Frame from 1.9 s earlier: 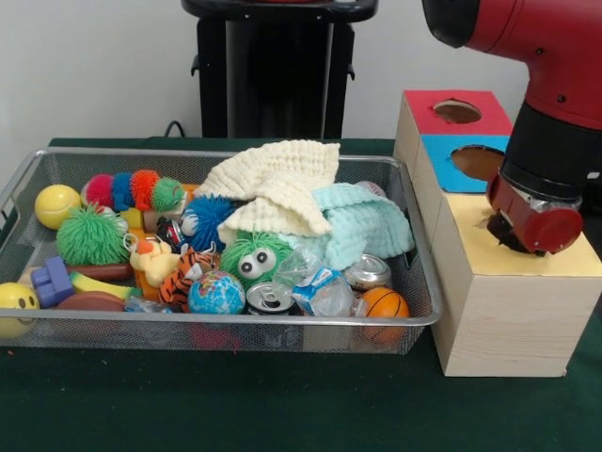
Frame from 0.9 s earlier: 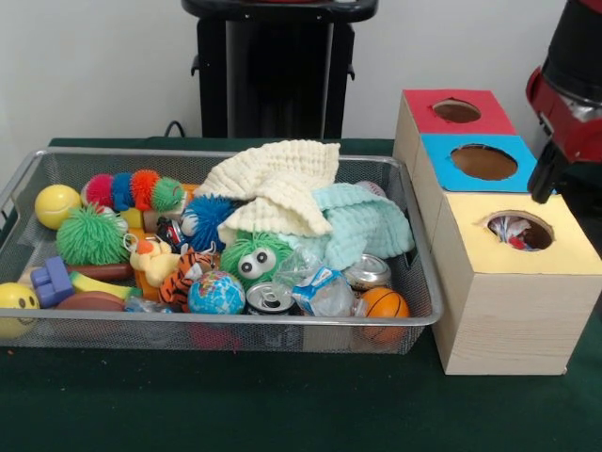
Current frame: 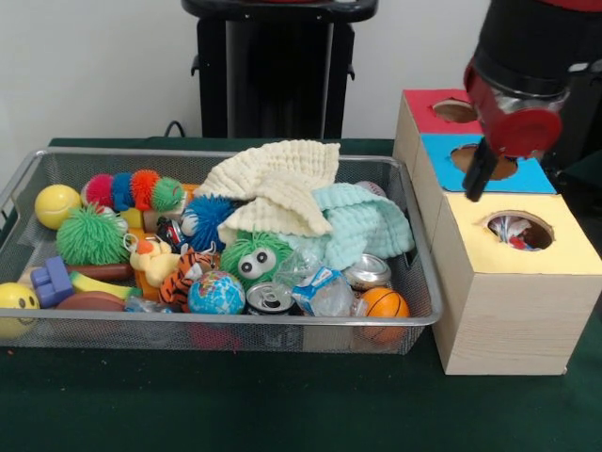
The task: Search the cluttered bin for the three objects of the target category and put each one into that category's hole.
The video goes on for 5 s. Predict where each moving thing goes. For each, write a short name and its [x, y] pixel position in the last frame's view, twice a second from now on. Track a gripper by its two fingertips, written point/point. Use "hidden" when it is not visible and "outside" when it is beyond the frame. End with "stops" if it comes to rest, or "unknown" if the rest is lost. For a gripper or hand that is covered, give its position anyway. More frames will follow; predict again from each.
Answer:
gripper: [468, 189]/[468, 189] [403, 217]/[403, 217] [400, 234]/[400, 234] [372, 248]/[372, 248] [349, 231]/[349, 231] [327, 216]/[327, 216] [287, 221]/[287, 221] [281, 227]/[281, 227] [292, 231]/[292, 231] [287, 237]/[287, 237] [278, 240]/[278, 240]

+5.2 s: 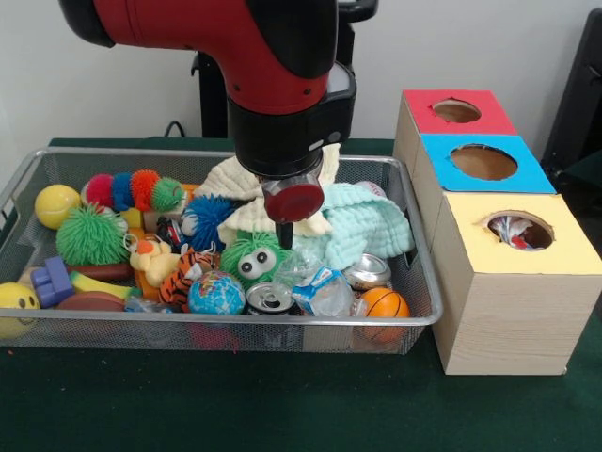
crushed clear plastic bottle: [318, 287] [320, 287] [320, 285] [320, 274] [323, 277] [323, 277] [329, 279] stops
blue spiky ball: [209, 223] [209, 223] [209, 223] [209, 223] [209, 223] [211, 222] [237, 217] [248, 218] [238, 222] [231, 224] [229, 224]
gripper: [279, 239]/[279, 239] [291, 244]/[291, 244] [289, 245]/[289, 245] [248, 228]/[248, 228] [141, 205]/[141, 205] [140, 219]/[140, 219] [195, 247]/[195, 247] [209, 266]/[209, 266] [198, 266]/[198, 266] [156, 243]/[156, 243] [121, 224]/[121, 224]

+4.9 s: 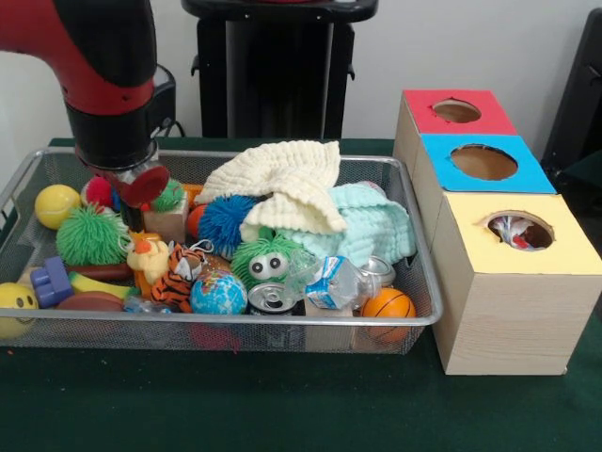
crushed clear plastic bottle: [332, 281] [332, 281] [332, 281] [332, 281] [332, 281] [332, 281] [332, 281] [332, 281] [332, 281] [331, 278] [346, 269]
gripper: [127, 226]/[127, 226] [117, 220]/[117, 220] [161, 238]/[161, 238] [205, 247]/[205, 247] [217, 250]/[217, 250] [220, 252]/[220, 252] [228, 249]/[228, 249] [262, 223]/[262, 223] [298, 230]/[298, 230] [317, 271]/[317, 271] [368, 291]/[343, 274]

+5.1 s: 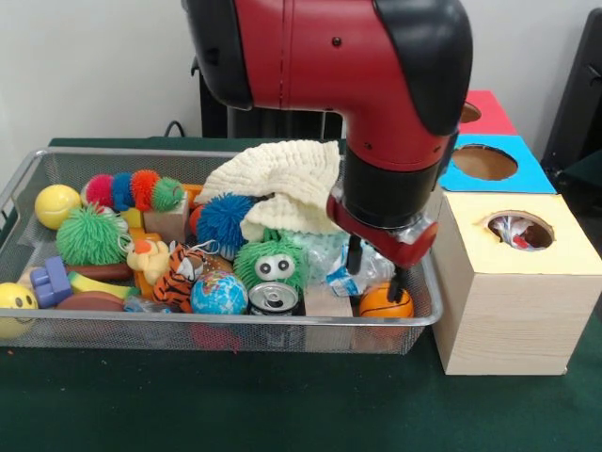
crushed clear plastic bottle: [349, 267] [350, 272] [336, 275] [332, 272] [336, 273] [339, 274] [339, 275] [339, 275] [340, 277] [333, 283] [323, 287]
gripper: [383, 296]/[353, 276] [390, 306]/[361, 285] [376, 312]/[347, 290] [367, 309]/[341, 288] [391, 299]/[364, 279] [404, 279]/[379, 259] [393, 254]/[370, 234] [389, 245]/[365, 223] [380, 272]/[356, 249] [358, 301]/[334, 276] [317, 294]/[301, 275]

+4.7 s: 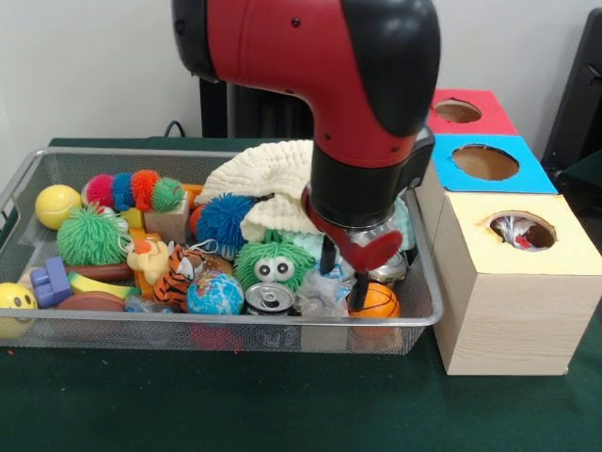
crushed clear plastic bottle: [327, 286] [320, 287] [318, 286] [350, 260] [400, 212] [387, 197] [446, 168] [496, 140] [489, 141] [462, 159] [469, 162]
gripper: [340, 302]/[318, 276] [307, 282]/[306, 281] [310, 284]/[308, 282] [359, 251]/[357, 249] [396, 198]/[394, 197] [378, 189]/[376, 188] [427, 169]/[425, 167] [513, 125]/[510, 124] [483, 135]/[481, 133] [456, 157]/[454, 155] [473, 156]/[471, 155]

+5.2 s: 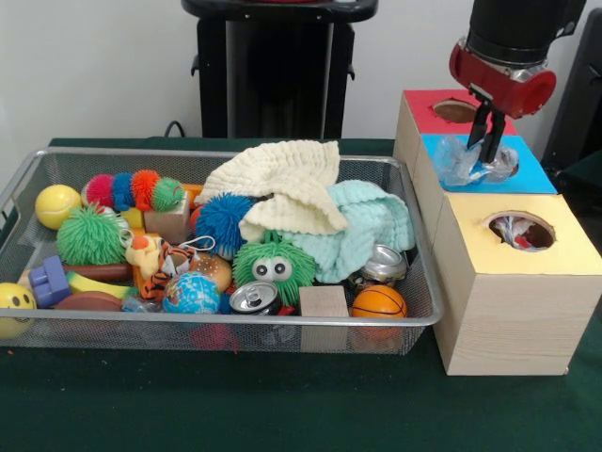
gripper: [477, 155]/[475, 154] [486, 157]/[484, 156] [487, 159]/[485, 157] [487, 159]/[485, 157] [486, 193]/[485, 192] [478, 218]/[474, 215] [479, 219]/[473, 214] [477, 218]/[470, 213] [474, 218]/[474, 218] [474, 204]/[474, 204] [440, 136]/[440, 136]

